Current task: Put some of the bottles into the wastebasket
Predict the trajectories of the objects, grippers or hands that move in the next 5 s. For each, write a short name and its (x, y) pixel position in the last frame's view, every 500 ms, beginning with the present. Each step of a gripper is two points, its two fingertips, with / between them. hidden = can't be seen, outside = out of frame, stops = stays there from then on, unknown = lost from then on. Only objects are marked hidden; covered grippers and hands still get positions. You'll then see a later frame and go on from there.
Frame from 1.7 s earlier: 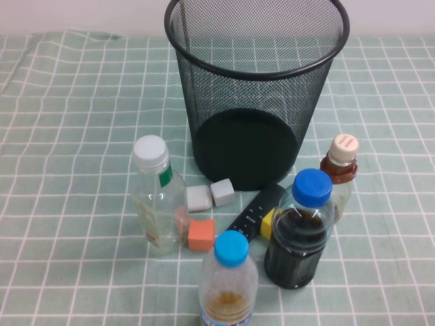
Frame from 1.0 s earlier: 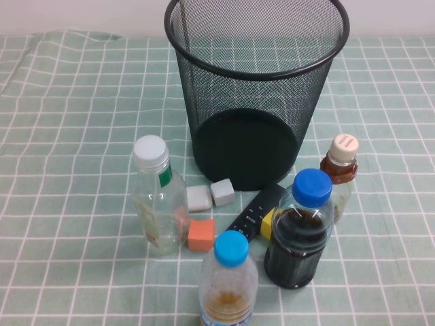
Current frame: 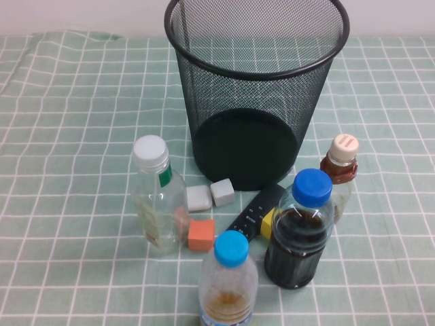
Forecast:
clear bottle with white cap and green label: (160, 200) (160, 200) (160, 200) (160, 200) (160, 200) (159, 199) (149, 187) (108, 110) (153, 19) (229, 45) (235, 88)
left gripper: outside outside (113, 204)/(122, 211) (100, 165)/(139, 182) (104, 133)/(161, 153) (125, 128)/(178, 143) (136, 128)/(172, 137) (126, 65)/(146, 76) outside outside (266, 10)/(277, 24)

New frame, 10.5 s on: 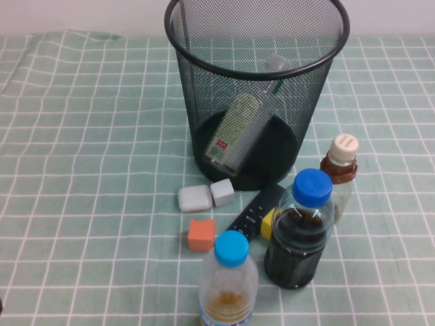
small bottle with cream cap and brown neck: (334, 182) (334, 182) (334, 182) (334, 182) (334, 182) (334, 182) (335, 182) (348, 179) (386, 173) (382, 115) (285, 7)
right gripper: outside outside (362, 148)/(413, 134) (340, 149)/(389, 134) (326, 147)/(371, 130) (322, 152)/(363, 133) (320, 155)/(359, 137) (328, 146)/(366, 132) (369, 128)/(401, 115) (401, 115)/(425, 100) outside

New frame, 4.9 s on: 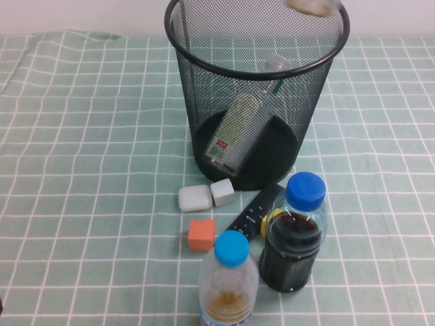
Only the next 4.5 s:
small bottle with cream cap and brown neck: (313, 4) (244, 37) (229, 78) (224, 94) stops

